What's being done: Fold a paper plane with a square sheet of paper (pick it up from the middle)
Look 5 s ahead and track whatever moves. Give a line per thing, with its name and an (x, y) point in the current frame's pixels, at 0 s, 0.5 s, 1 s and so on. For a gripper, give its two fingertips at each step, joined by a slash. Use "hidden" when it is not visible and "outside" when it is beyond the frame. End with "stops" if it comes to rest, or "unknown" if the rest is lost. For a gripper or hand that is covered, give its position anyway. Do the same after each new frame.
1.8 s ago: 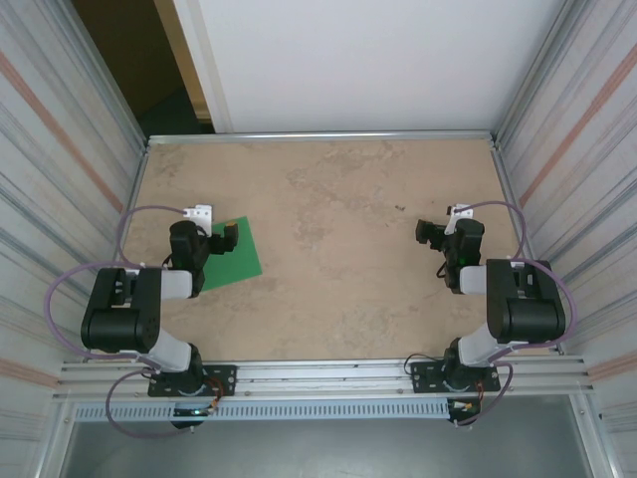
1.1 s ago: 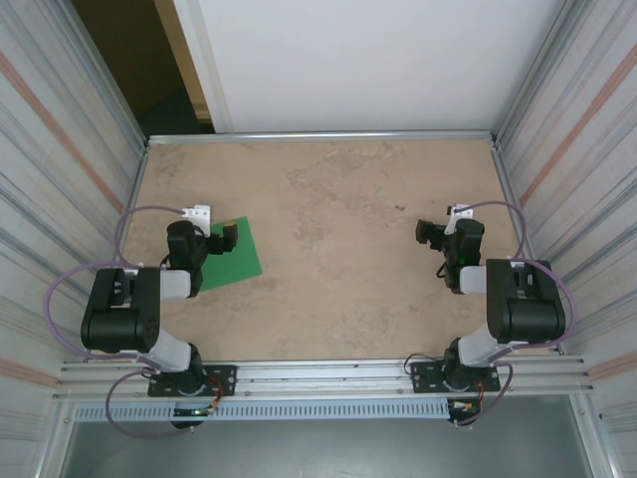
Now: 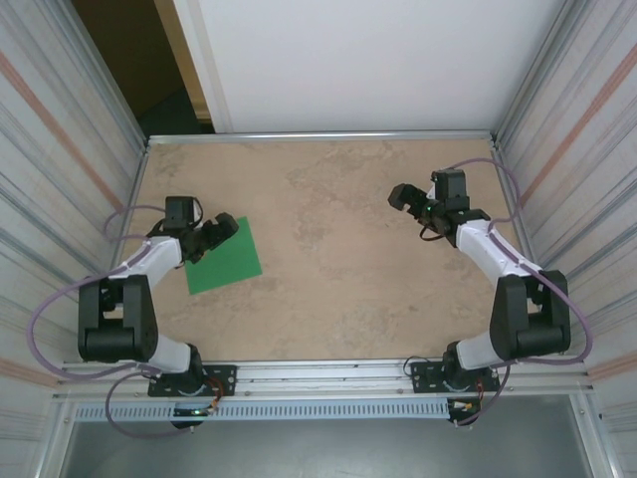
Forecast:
green square paper sheet: (220, 254) (233, 254) (275, 254) (308, 256) (308, 256) (307, 255) (307, 253) (301, 250) (297, 250) (292, 255) (292, 241)
robot's left gripper: (208, 246)/(233, 228) (217, 253)/(240, 234) (272, 254)/(293, 235) (288, 249)/(308, 230) (277, 258)/(296, 247) (278, 262)/(295, 252) (279, 261)/(297, 246) (279, 260)/(297, 244) (278, 260)/(299, 248) (278, 261)/(289, 256) (281, 236)/(286, 233)
robot's right gripper: (395, 197)/(421, 212) (384, 195)/(407, 212) (363, 209)/(386, 226) (335, 240)/(349, 248) (328, 240)/(338, 244) (329, 245)/(339, 250) (322, 244)/(334, 250) (310, 245)/(321, 250) (302, 247)/(312, 251) (303, 244)/(312, 250) (337, 212)/(349, 222)

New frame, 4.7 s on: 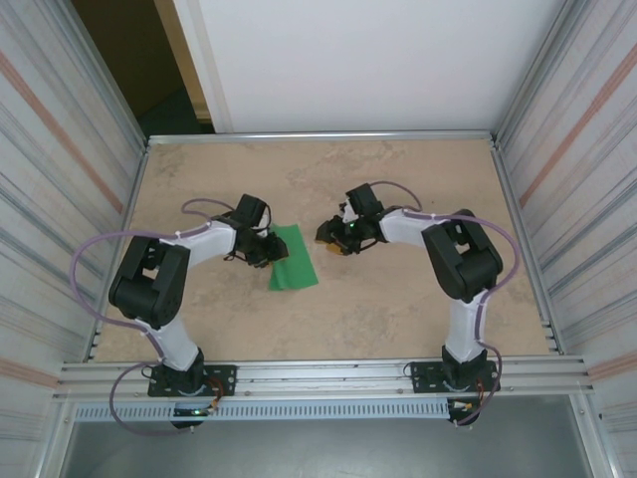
green square paper sheet: (290, 257) (294, 231) (298, 205) (297, 197) (296, 197) (299, 199) (309, 202) (322, 205) (330, 210) (321, 226) (316, 237)
robot's left gripper: (280, 259)/(286, 257) (289, 218)/(293, 215) (301, 197)/(303, 194) (294, 198)/(296, 195) (295, 200)/(297, 198) (295, 203)/(297, 200) (295, 208)/(297, 205) (279, 227)/(289, 213) (264, 232)/(277, 214) (274, 244)/(291, 227) (288, 249)/(308, 238)
robot's right gripper: (317, 240)/(327, 246) (334, 200)/(348, 213) (311, 185)/(323, 198) (315, 190)/(323, 199) (312, 194)/(321, 204) (306, 196)/(315, 205) (316, 198)/(316, 198) (334, 197)/(334, 197) (320, 197)/(320, 197) (319, 219)/(320, 220) (319, 232)/(319, 232)

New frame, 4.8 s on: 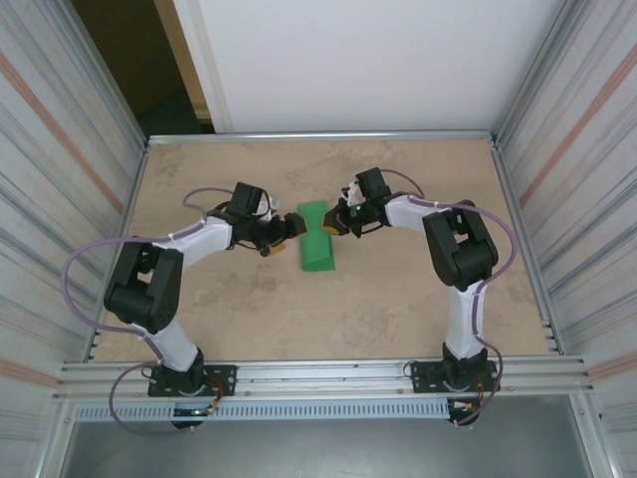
robot's left gripper: (286, 245)/(306, 233) (293, 247)/(310, 238) (295, 248)/(310, 242) (296, 246)/(310, 240) (294, 247)/(308, 242) (294, 251)/(310, 245) stops
robot's right gripper: (321, 227)/(321, 227) (319, 232)/(319, 232) (319, 232)/(319, 232) (320, 234)/(320, 234) (328, 219)/(339, 228) (345, 215)/(361, 224) (336, 227)/(351, 234) (335, 227)/(348, 234) (329, 227)/(339, 233) (324, 232)/(325, 233) (323, 239)/(324, 239)

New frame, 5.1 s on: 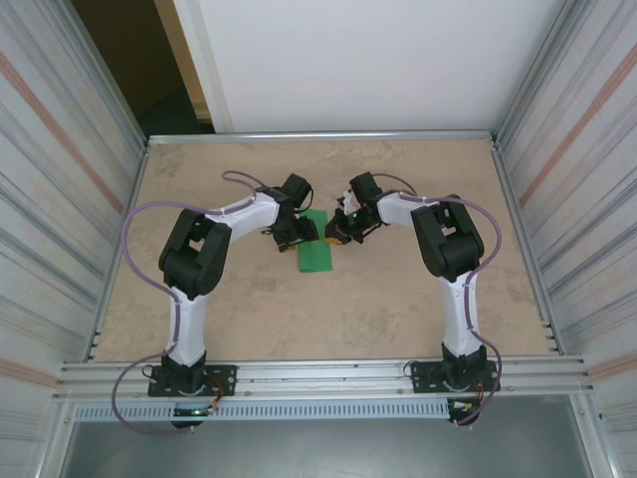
robot's left gripper: (293, 254)/(311, 248) (290, 244)/(307, 237) (314, 229)/(317, 228) (318, 243)/(318, 243) (316, 237)/(316, 237) (308, 241)/(309, 240) (283, 242)/(283, 242) (307, 234)/(307, 234) (285, 232)/(285, 232) (307, 229)/(307, 229) (285, 218)/(285, 217)

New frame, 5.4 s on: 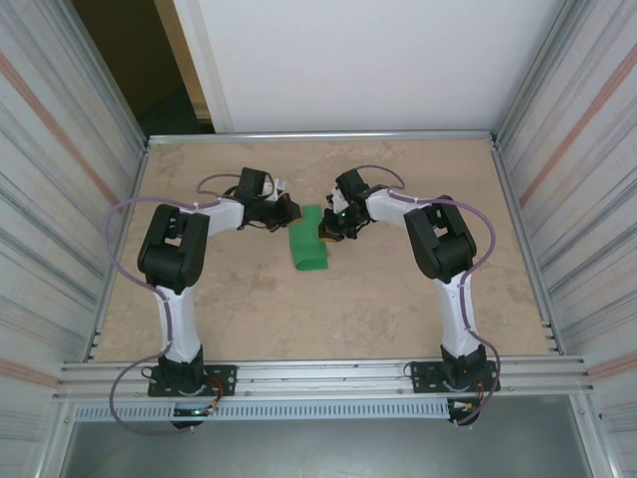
robot's left gripper: (302, 216)/(302, 216) (294, 215)/(294, 215) (276, 205)/(276, 205) (299, 220)/(299, 220) (290, 210)/(290, 210) (292, 215)/(293, 215) (302, 243)/(302, 243) (290, 250)/(290, 250) (297, 245)/(298, 244) (292, 244)/(292, 244) (304, 244)/(304, 244)

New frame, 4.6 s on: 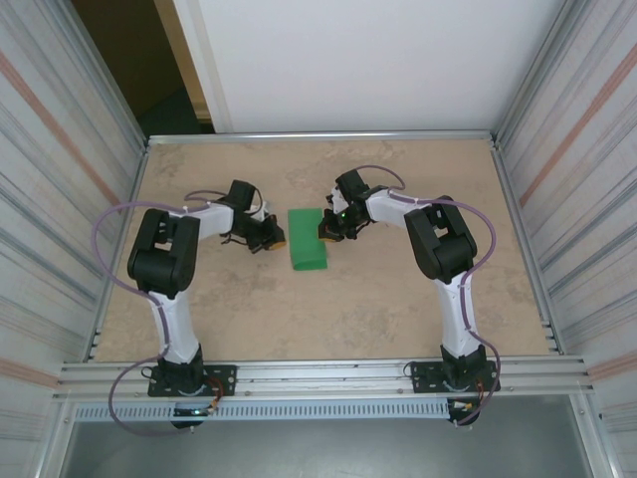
robot's left gripper: (285, 242)/(285, 242) (306, 247)/(306, 247) (283, 264)/(283, 264) (301, 253)/(301, 253) (289, 253)/(289, 253) (299, 265)/(299, 265) (286, 273)/(287, 273) (303, 239)/(305, 237) (303, 246)/(306, 243) stops
robot's right gripper: (321, 241)/(321, 241) (321, 241)/(321, 241) (321, 242)/(322, 242) (321, 242)/(322, 242) (321, 242)/(322, 242) (321, 242)/(321, 242) (320, 241)/(321, 241) (321, 237)/(331, 241) (332, 255)/(345, 261) (329, 258)/(341, 264) (328, 267)/(337, 271)

